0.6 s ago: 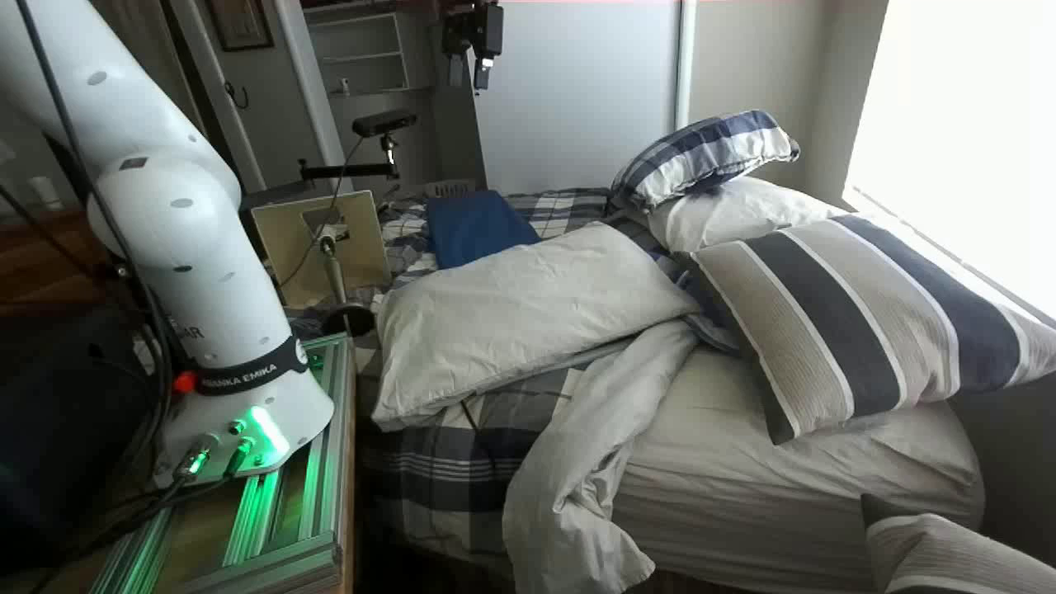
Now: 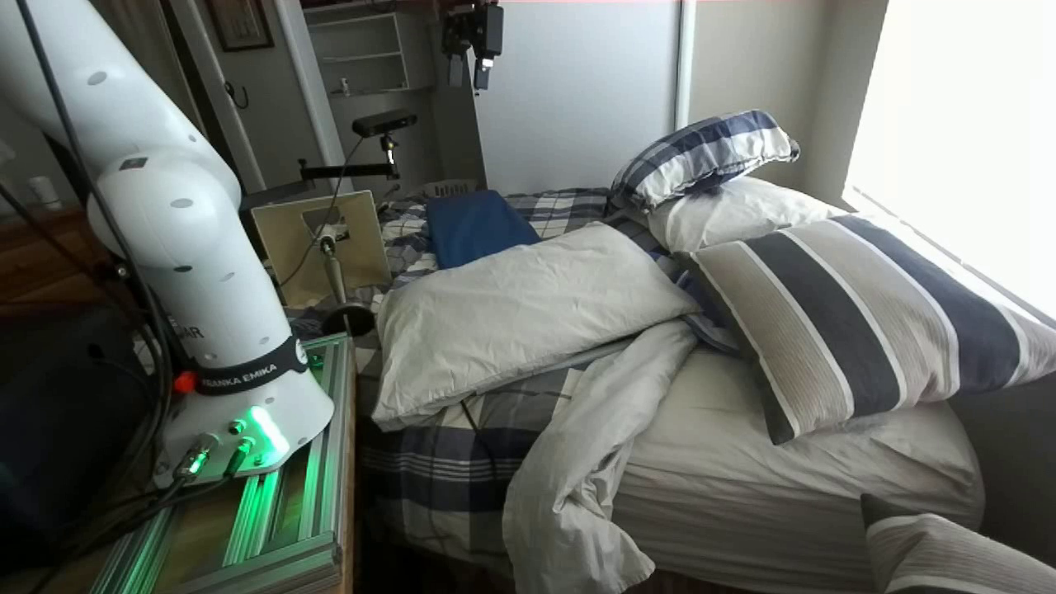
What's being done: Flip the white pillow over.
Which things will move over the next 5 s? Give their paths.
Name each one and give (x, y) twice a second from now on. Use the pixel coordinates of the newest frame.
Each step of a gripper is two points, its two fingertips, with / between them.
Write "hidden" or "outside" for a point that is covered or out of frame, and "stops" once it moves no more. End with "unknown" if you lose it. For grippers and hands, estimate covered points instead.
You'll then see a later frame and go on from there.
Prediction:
gripper: (482, 88)/(458, 86) (483, 88)/(459, 87) (556, 128)/(521, 121) (593, 207)/(567, 181) (603, 272)/(584, 240) (607, 274)/(587, 242) (622, 316)/(607, 281) (612, 334)/(601, 296) (610, 338)/(601, 299) (602, 344)/(597, 310) (598, 322)/(596, 308)

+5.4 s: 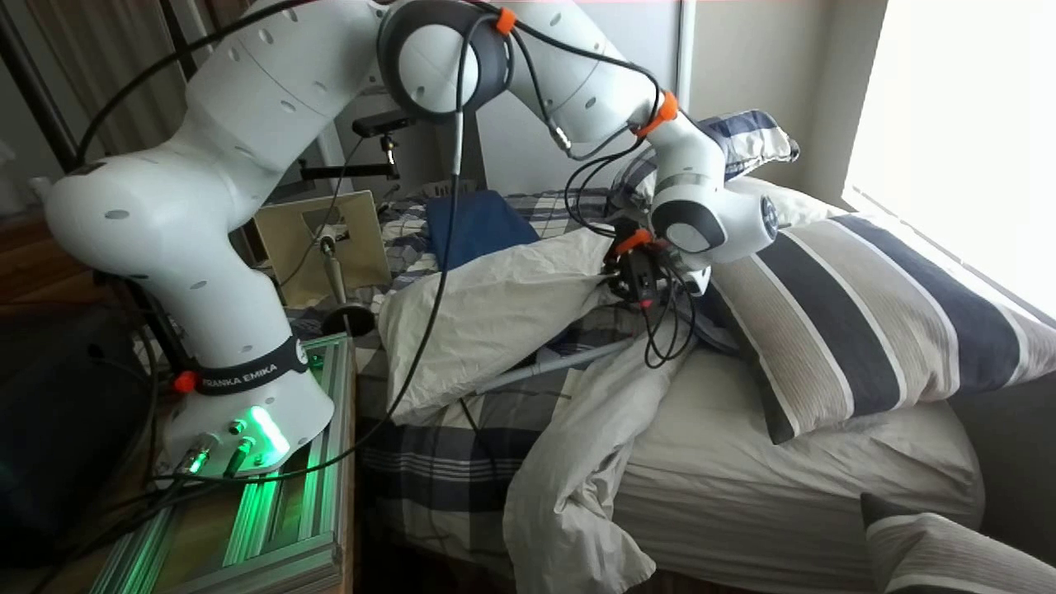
white pillow: (513, 312) (518, 291) (559, 243) (584, 181) (587, 179) (614, 187) (631, 197) (644, 208) (657, 220) (659, 235) (660, 252)
gripper: (595, 287)/(594, 283) (600, 225)/(599, 221) (613, 145)/(611, 142) (608, 67)/(606, 65) (608, 69)/(606, 67) (641, 66)/(639, 65) (689, 24)/(688, 25) (673, 83)/(672, 85) (645, 105)/(642, 106) (620, 102)/(607, 100) (614, 76)/(589, 76)

